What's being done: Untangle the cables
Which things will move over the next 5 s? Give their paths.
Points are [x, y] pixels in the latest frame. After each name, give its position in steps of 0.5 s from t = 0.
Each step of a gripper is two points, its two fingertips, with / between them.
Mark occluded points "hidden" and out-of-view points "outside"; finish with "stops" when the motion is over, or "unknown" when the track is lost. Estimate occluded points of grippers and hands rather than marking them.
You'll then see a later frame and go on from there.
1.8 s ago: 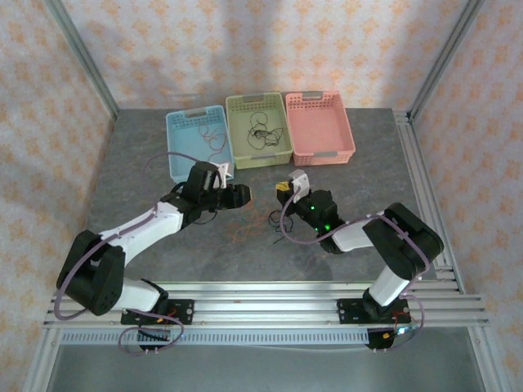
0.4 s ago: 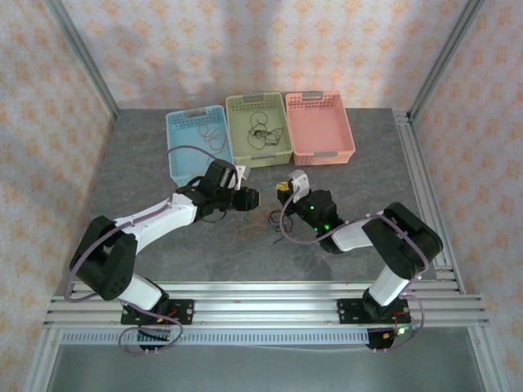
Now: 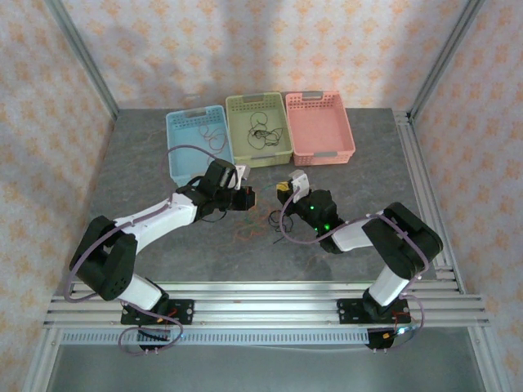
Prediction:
orange cable: [255, 222] [255, 222] [257, 220] [245, 215] [232, 209] [219, 203] [226, 198] [233, 194] [235, 194] [236, 194] [263, 204]
green cable: [257, 202] [261, 199] [265, 197] [262, 194] [260, 190] [257, 187] [269, 183] [281, 179] [291, 177] [300, 176] [306, 177]
robot's left gripper: [255, 199]/[255, 199] [253, 199]/[253, 199] [253, 198]/[253, 198] [244, 192]/[244, 192] [220, 185]/[220, 185] [192, 187]/[192, 187] [189, 191]/[189, 191] [182, 188]/[182, 188] [176, 192]/[176, 192] [153, 198]/[153, 198] [138, 210]/[138, 210]
robot's right gripper: [278, 185]/[279, 185] [282, 183]/[282, 183] [287, 180]/[288, 179] [288, 179]/[289, 179] [288, 179]/[289, 179] [289, 179]/[289, 178] [290, 179]/[290, 179] [312, 175]/[313, 175] [340, 176]/[340, 176] [345, 177]/[345, 177] [346, 177]/[346, 177]

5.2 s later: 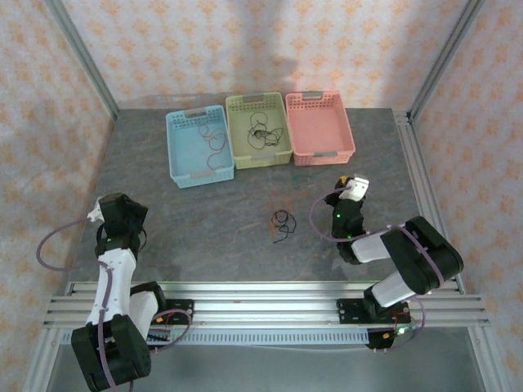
orange cable: [280, 211] [268, 218] [268, 218] [268, 217] [240, 205] [205, 189] [220, 180] [211, 155] [183, 154] [158, 146] [143, 113]
robot's left gripper: [135, 209]/[135, 209] [192, 187]/[197, 184] [256, 194]/[273, 196] [259, 204]/[274, 204] [260, 196]/[260, 196] [142, 174]/[142, 174] [146, 172]/[146, 172] [131, 107]/[131, 107] [106, 99]/[106, 99] [102, 123]/[102, 123] [104, 84]/[104, 84]

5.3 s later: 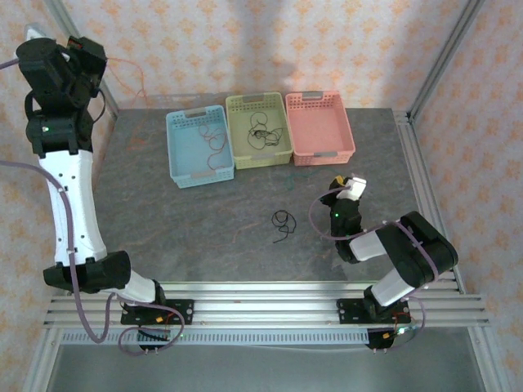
orange cable: [134, 94] [168, 86] [184, 114] [192, 136] [196, 149] hidden [196, 149] stops
green cable: [300, 178] [298, 177] [297, 178] [296, 178] [296, 178] [290, 180] [289, 180] [290, 180] [290, 180] [307, 118] [314, 104]
robot's left gripper: [93, 44]/[93, 44] [124, 26]/[124, 26] [157, 66]/[157, 66] [188, 103]/[188, 103] [192, 120]/[206, 115] [251, 130]/[269, 130] [234, 178]/[249, 177] [221, 187]/[236, 186] stops
robot's right gripper: [340, 177]/[341, 177] [338, 176]/[339, 176] [337, 176]/[338, 176] [336, 176]/[336, 176] [335, 176]/[336, 176] [328, 175]/[328, 175] [327, 175]/[327, 175] [326, 175]/[326, 176] [327, 174]/[328, 174] [341, 123]/[341, 123] [350, 105]/[350, 106]

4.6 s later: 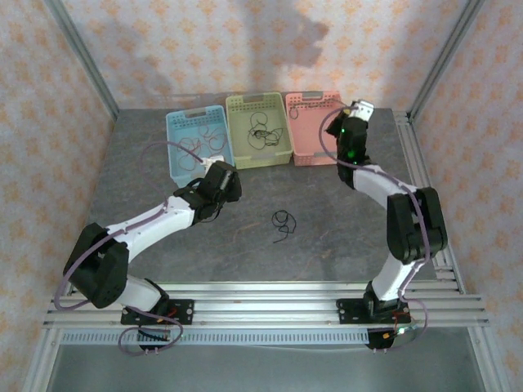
green cable: [311, 106] [315, 104] [316, 113] [325, 124] [328, 125] stops
black cable: [283, 223] [283, 223] [283, 223] [283, 223] [283, 223] [283, 224] [278, 220] [269, 200] [274, 185] [281, 180] [281, 180]
robot's left gripper: [220, 185]/[234, 183] [220, 185]/[234, 182] [220, 185]/[234, 182] [220, 185]/[234, 182] [220, 186]/[235, 184] [221, 186]/[235, 184] [221, 187]/[236, 184] [222, 187]/[237, 185] [229, 188]/[247, 186] [245, 190]/[264, 190] [252, 190]/[269, 190]
robot's right gripper: [346, 112]/[346, 112] [349, 105]/[350, 105] [339, 112]/[347, 115] [326, 119]/[336, 122] [295, 183]/[303, 181] [276, 215]/[284, 207] [280, 210]/[281, 209] [272, 182]/[272, 182] [288, 177]/[288, 177] [293, 173]/[293, 173] [292, 173]/[292, 173]

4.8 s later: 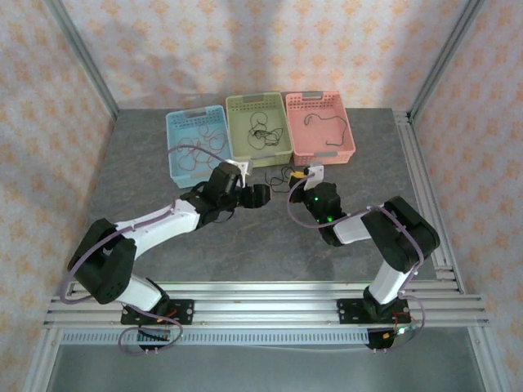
black cable: [282, 180] [279, 179] [275, 179] [274, 179] [273, 180] [270, 182] [266, 187] stops
robot's left gripper: [252, 191]/[269, 191] [254, 189]/[269, 190] [254, 190]/[268, 191] [253, 189]/[267, 190] [245, 188]/[260, 187] [229, 189]/[244, 184] stops
robot's right gripper: [293, 173]/[293, 173] [289, 171]/[289, 171] [287, 171]/[287, 171] [285, 173]/[285, 173] [285, 173]/[285, 173] [283, 175]/[283, 175] [277, 178]/[277, 178] stops

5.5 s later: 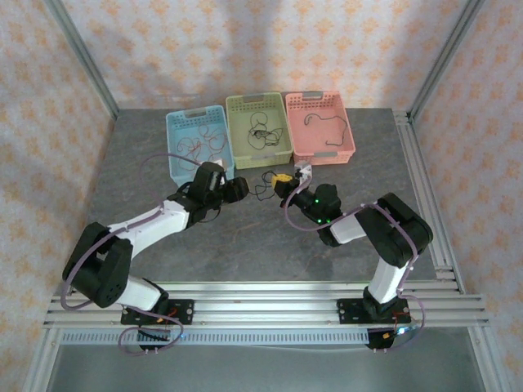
black cable: [264, 186] [257, 192] [257, 191] [255, 192] [247, 199] [244, 205] [246, 204] [249, 199] [258, 179] [261, 133] [261, 118]
robot's left gripper: [231, 189]/[245, 185] [238, 188]/[243, 187] [233, 187]/[233, 187] [210, 188]/[210, 188] [211, 189]/[211, 189] [217, 188]/[217, 188] [220, 186]/[220, 186] [208, 194]/[223, 185] [203, 197]/[221, 186] stops
robot's right gripper: [274, 177]/[274, 177] [266, 182]/[266, 182] [269, 182]/[269, 182] [269, 186]/[271, 184] [258, 194]/[264, 189] [251, 204]/[259, 195] [254, 201]/[254, 201] [262, 197]/[262, 197] [274, 182]/[274, 182] [278, 136]/[278, 136] [276, 116]/[277, 116]

